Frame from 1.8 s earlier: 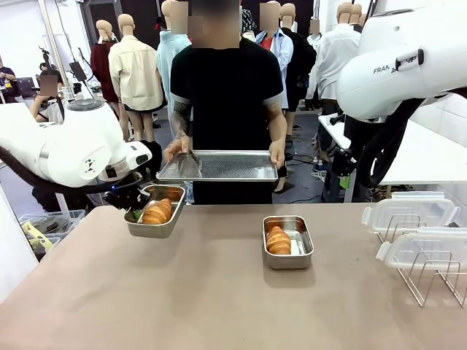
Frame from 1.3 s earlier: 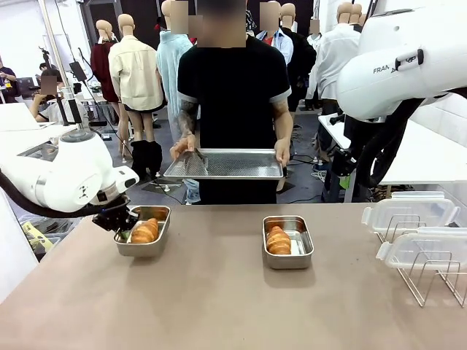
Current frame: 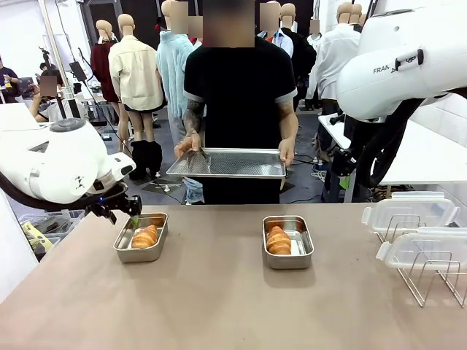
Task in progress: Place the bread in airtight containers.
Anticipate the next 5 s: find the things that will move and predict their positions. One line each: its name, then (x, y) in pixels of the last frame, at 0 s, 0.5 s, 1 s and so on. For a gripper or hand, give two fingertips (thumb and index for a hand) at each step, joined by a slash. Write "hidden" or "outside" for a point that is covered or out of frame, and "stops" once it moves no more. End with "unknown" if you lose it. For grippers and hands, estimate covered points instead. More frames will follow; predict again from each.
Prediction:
flat metal tray: (228, 163) (228, 163) (227, 164) (226, 164) (233, 162) (295, 149) (355, 144) (395, 150) (403, 153) stops
metal tongs: (198, 157) (198, 157) (197, 157) (196, 157) (199, 156) (277, 147) (351, 145) (399, 153) (409, 158) stops
hand on the left: (196, 149)/(179, 157) (196, 150)/(178, 157) (195, 150)/(178, 157) (194, 151)/(177, 157) (196, 149)/(180, 156) (274, 142)/(271, 154) (339, 141)/(344, 153) (381, 149)/(387, 160) (399, 158)/(407, 167) (369, 166)/(373, 173) (255, 201)/(246, 210)
hand on the right: (282, 159)/(286, 166) (282, 160)/(285, 167) (282, 160)/(285, 168) (281, 160)/(285, 168) (286, 157)/(290, 163) (320, 139)/(328, 144) (341, 128)/(350, 133) outside outside outside (320, 182)/(323, 190)
robot's left gripper: (135, 221)/(115, 221) (116, 200)/(86, 199) (85, 201)/(55, 200) (92, 200)/(62, 199) stops

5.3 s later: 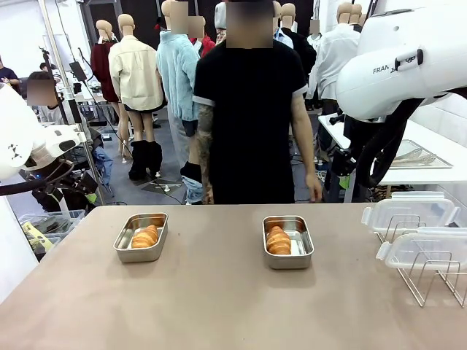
hand on the left: (212, 203)/(208, 210) (195, 202)/(191, 209) (191, 203)/(188, 209) (195, 203)/(192, 209) (205, 203)/(201, 211) stops
hand on the right: (311, 198)/(315, 203) (279, 201)/(284, 208) (276, 201)/(279, 208) (279, 203)/(283, 209) (286, 203)/(290, 209) stops
robot's right gripper: (377, 176)/(345, 186) (377, 176)/(345, 186) (377, 176)/(345, 186) (384, 186)/(365, 204) (418, 201)/(424, 225) (417, 207)/(435, 229) (432, 219)/(456, 241) (420, 225)/(432, 250) (420, 229)/(430, 254) (422, 237)/(427, 249) (423, 241)/(424, 242)

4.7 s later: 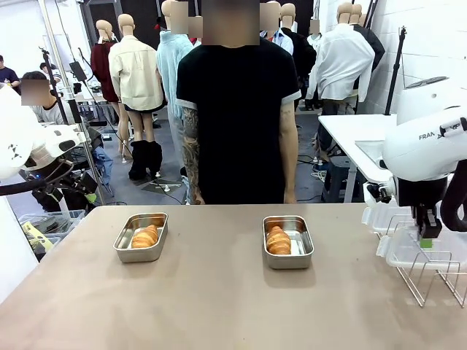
clear plastic lid: (430, 247) (429, 246) (427, 234) (416, 202) (377, 150) (329, 114) (314, 119) (313, 118) (311, 123) (310, 128) (289, 143)
hand on the left: (203, 204)/(199, 211) (203, 204)/(199, 211) (202, 204)/(199, 211) (202, 204)/(198, 211) (202, 204)/(198, 211) (208, 201)/(204, 209) (244, 167)/(249, 177) (274, 130)/(294, 141) (273, 132)/(292, 141) (272, 135)/(290, 141) (257, 133)/(269, 139)
hand on the right: (285, 203)/(288, 209) (285, 203)/(288, 209) (285, 203)/(288, 209) (285, 203)/(288, 209) (285, 203)/(288, 209) (290, 202)/(295, 206) (312, 167)/(320, 176) (327, 123)/(337, 144) (324, 127)/(336, 146) (320, 130)/(334, 149) (313, 129)/(311, 151)
robot's right gripper: (423, 240)/(426, 247) (423, 241)/(423, 242) (425, 237)/(425, 238) (417, 197)/(418, 199) (368, 129)/(369, 131) (316, 108)/(317, 110) (304, 116)/(304, 117) (305, 113)/(305, 114) (305, 114)/(306, 115) (308, 108)/(312, 118) (347, 98)/(359, 117)

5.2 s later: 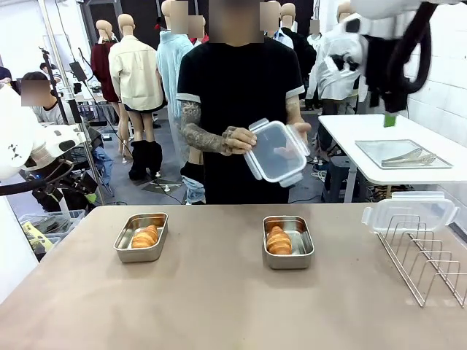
clear plastic lid: (276, 152) (249, 144) (239, 149) (236, 154) (250, 172) (280, 215) (283, 223) (286, 232) (287, 235) stops
hand on the left: (247, 131)/(256, 138) (232, 139)/(236, 148) (221, 146)/(226, 153) (222, 151)/(226, 157) (233, 167)/(233, 174) (260, 208)/(247, 216) (263, 217)/(253, 226) (266, 225)/(259, 237) (269, 225)/(262, 239) (273, 217)/(263, 236) (277, 210)/(265, 232)
hand on the right: (309, 127)/(296, 152) (272, 141)/(258, 149) (259, 147)/(247, 155) (255, 152)/(245, 159) (268, 168)/(266, 175) (297, 209)/(313, 214) (300, 217)/(313, 223) (303, 225)/(313, 232) (298, 223)/(308, 230) (288, 215)/(299, 221) (277, 206)/(290, 211)
robot's right gripper: (372, 107)/(386, 125) (396, 136)/(410, 151) (404, 149)/(418, 163) stops

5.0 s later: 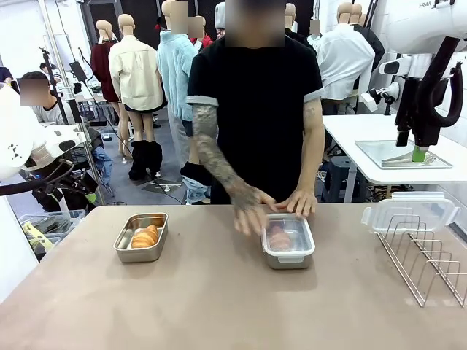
hand on the left: (277, 210)/(265, 232) (247, 208)/(238, 225) (217, 206)/(211, 218) (187, 203)/(184, 211) (199, 203)/(195, 210) (206, 203)/(202, 211) stops
hand on the right: (277, 206)/(290, 211) (275, 205)/(285, 211) (272, 204)/(279, 210) (270, 203)/(274, 210) (279, 203)/(283, 209) (285, 203)/(290, 209) stops
robot's right gripper: (402, 147)/(416, 161) (402, 147)/(416, 161) (402, 147)/(416, 161) (402, 147)/(416, 161) (400, 162)/(410, 177) (405, 180)/(415, 195) (404, 189)/(413, 205) (401, 193)/(409, 207) (401, 196)/(406, 204) (402, 200)/(402, 202) (401, 198)/(402, 199)

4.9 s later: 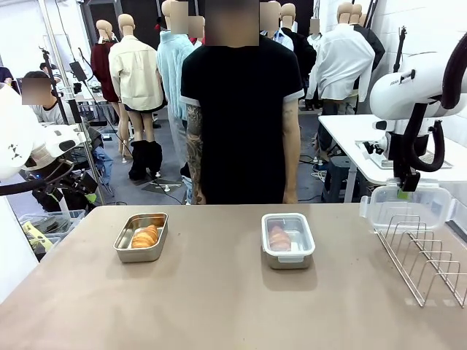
clear plastic lid: (409, 208) (409, 207) (404, 185) (380, 140) (337, 124) (328, 123) (323, 122) (318, 127) (304, 139) (290, 150) (250, 155)
hand on the left: (205, 203)/(201, 211) (205, 203)/(201, 211) (205, 203)/(201, 211) (208, 202)/(204, 210) (229, 191)/(225, 198) (268, 155)/(276, 162) (290, 133)/(306, 139) (285, 132)/(299, 137) (273, 133)/(284, 139) (260, 133)/(269, 141) (231, 146)/(232, 154)
hand on the right: (284, 203)/(288, 209) (284, 203)/(288, 209) (285, 203)/(289, 209) (287, 202)/(292, 208) (298, 193)/(307, 197) (313, 153)/(325, 161) (321, 130)/(336, 140) (318, 131)/(331, 142) (309, 131)/(317, 146) (300, 131)/(304, 151) (265, 144)/(265, 159)
robot's right gripper: (401, 198)/(402, 200) (401, 198)/(402, 199) (397, 171)/(398, 173) (373, 128)/(374, 130) (323, 116)/(324, 118) (318, 116)/(319, 118) (319, 116)/(320, 118) (318, 115)/(319, 118) (326, 107)/(333, 119) (369, 105)/(380, 123) (392, 138)/(409, 150)

